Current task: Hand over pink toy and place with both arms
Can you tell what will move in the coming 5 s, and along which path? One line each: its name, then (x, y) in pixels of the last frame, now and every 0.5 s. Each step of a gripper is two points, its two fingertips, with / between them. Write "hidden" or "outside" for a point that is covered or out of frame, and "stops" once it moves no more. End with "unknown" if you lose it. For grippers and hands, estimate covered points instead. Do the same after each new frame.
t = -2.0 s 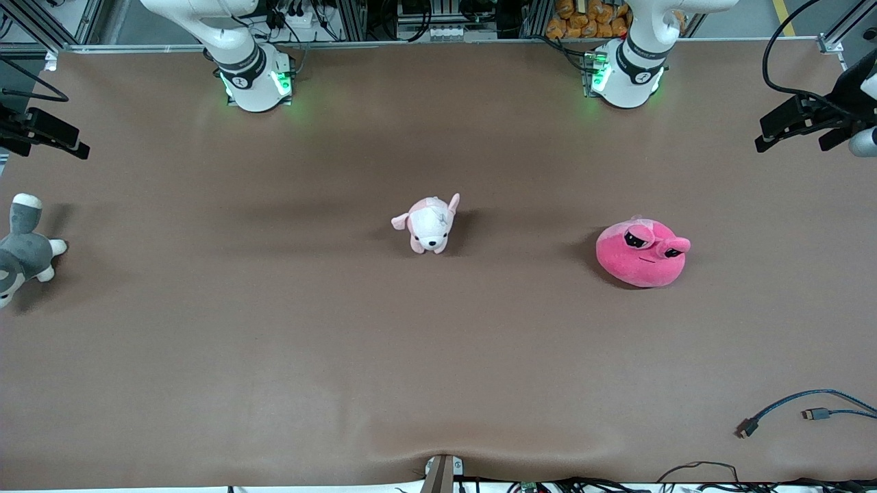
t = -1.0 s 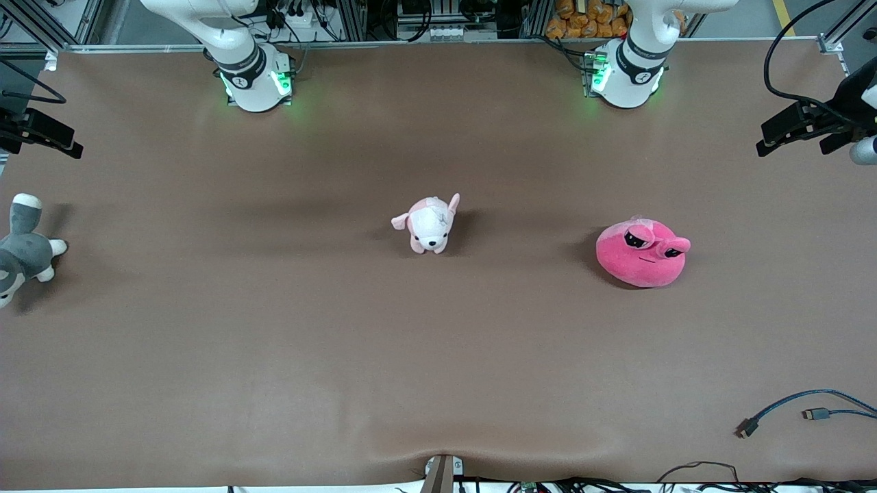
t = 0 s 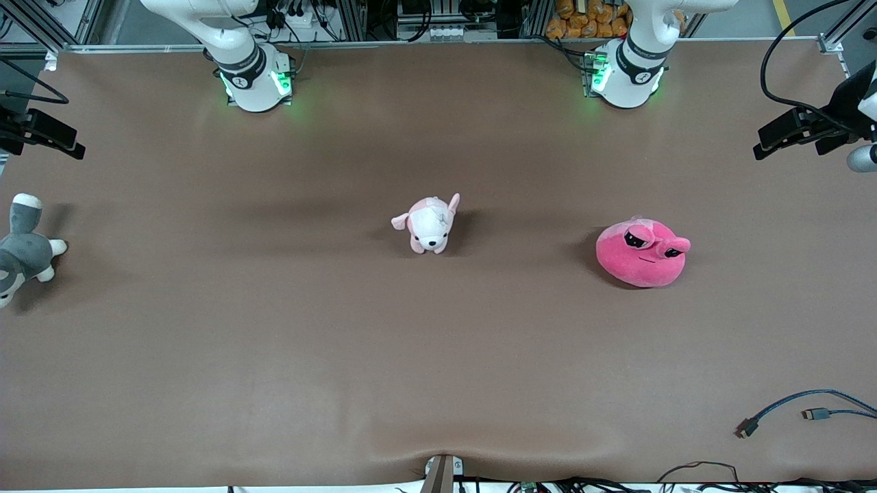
robot's left gripper: (760, 158)/(819, 151) (773, 158)/(831, 150) (764, 174)/(819, 165) (750, 187)/(805, 179) (766, 205)/(820, 195) (789, 212)/(849, 201) (793, 215)/(850, 198) (810, 220)/(850, 190) (807, 224)/(838, 188) (809, 228)/(829, 186) (791, 241)/(797, 193)
robot's right gripper: (24, 150)/(81, 154) (24, 150)/(81, 154) (24, 150)/(81, 154) (24, 150)/(81, 154) (24, 150)/(81, 154) (27, 153)/(84, 156) (38, 161)/(95, 164) (43, 162)/(98, 164) (46, 164)/(100, 166) (54, 177)/(108, 177) (89, 189)/(138, 198)

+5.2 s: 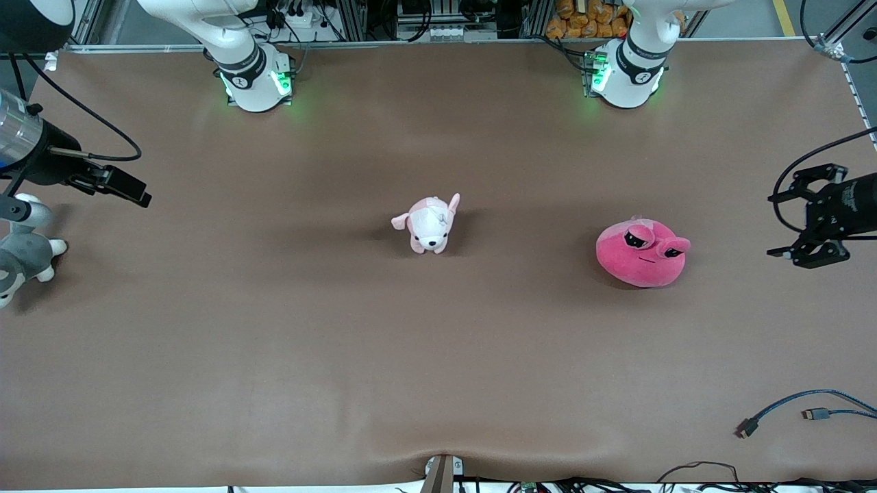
bright pink plush toy: (641, 253) (641, 253) (641, 253) (641, 253) (638, 255) (624, 257) (573, 249) (500, 234) (438, 230) (401, 238) (390, 234)
robot's left gripper: (774, 248)/(775, 199) (742, 248)/(741, 201) (717, 258)/(712, 215) (689, 263)/(684, 223) (673, 253)/(671, 236) (644, 248)/(644, 243) (617, 228)/(617, 222) (520, 199)/(520, 193) (432, 200)/(430, 195) (412, 210)/(409, 204) (395, 209)/(392, 203)
robot's right gripper: (97, 190)/(146, 201) (100, 194)/(148, 206) (105, 198)/(153, 209) (106, 199)/(154, 210) (103, 199)/(151, 210) (103, 199)/(152, 210) (131, 208)/(179, 218) (165, 217)/(208, 227) (209, 219)/(239, 246) (260, 201)/(279, 241) (295, 194)/(309, 239)

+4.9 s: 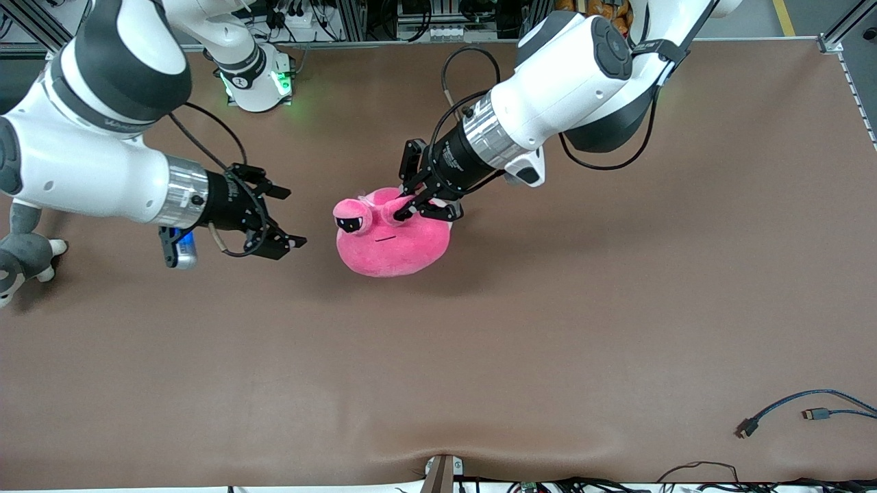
bright pink plush toy: (392, 234) (382, 235) (373, 236) (368, 234) (368, 233) (364, 233) (341, 242) (284, 255) (225, 259) (197, 262) (181, 266)
robot's left gripper: (398, 208)/(395, 203) (390, 212)/(387, 207) (376, 210)/(373, 204) (368, 208)/(365, 203) (367, 207)/(364, 202) (366, 206)/(363, 200) (379, 220)/(360, 185) (460, 235)/(443, 185) (544, 250)/(545, 202) (642, 248)/(661, 205) (684, 225)/(729, 195)
robot's right gripper: (289, 196)/(303, 240) (302, 189)/(312, 237) (326, 194)/(333, 243) (332, 203)/(340, 251) (323, 207)/(332, 248) (331, 218)/(335, 228) (323, 224)/(325, 231) (254, 246)/(256, 253) (169, 251)/(171, 257) (136, 259)/(139, 264) (150, 264)/(152, 269)

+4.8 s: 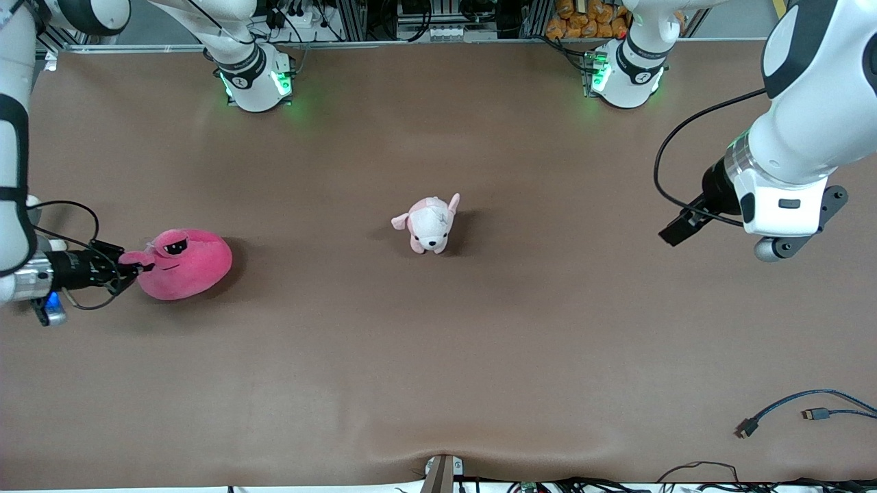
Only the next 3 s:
robot's left gripper: (670, 237)/(707, 202) (712, 214)/(763, 189) (739, 205)/(795, 186) (755, 179)/(809, 164) (743, 149)/(798, 139) (726, 144)/(784, 136) (744, 148)/(804, 140)
robot's right gripper: (148, 261)/(151, 265) (143, 261)/(151, 275) (107, 265)/(129, 288) (91, 241)/(136, 253) (71, 196)/(124, 200) (57, 161)/(110, 165) (54, 157)/(107, 161)

